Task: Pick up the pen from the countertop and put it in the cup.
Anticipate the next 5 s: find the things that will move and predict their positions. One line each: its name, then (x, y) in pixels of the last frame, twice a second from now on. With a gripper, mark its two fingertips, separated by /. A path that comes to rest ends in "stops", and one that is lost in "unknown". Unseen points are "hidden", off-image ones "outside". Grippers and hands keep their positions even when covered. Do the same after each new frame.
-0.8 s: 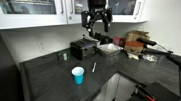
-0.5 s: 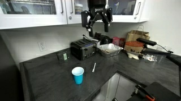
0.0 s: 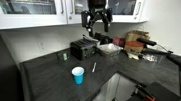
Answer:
gripper: (105, 32)/(91, 36) (103, 36)/(89, 39) (100, 49)/(89, 50) (98, 56)/(88, 56) (99, 60)/(90, 60) (100, 63)/(92, 62) (100, 63)/(91, 63) (100, 63)/(91, 63) (99, 64)/(91, 63) (97, 66)/(92, 66) (95, 66)/(94, 66)

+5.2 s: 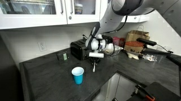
white and black pen: (94, 67) (92, 66) (91, 64) (90, 61) (88, 60) (85, 61) (80, 62) (74, 63) (72, 64) (74, 66) (75, 71)
gripper: (95, 66)/(94, 66) (93, 65)/(92, 65) (91, 61)/(90, 61) (90, 60)/(89, 61) (87, 59)/(86, 59) (84, 60)/(84, 61) (80, 60)/(80, 60) (73, 62)/(74, 63) (71, 64)/(71, 65) (74, 65)/(74, 66) (73, 67)/(73, 67)

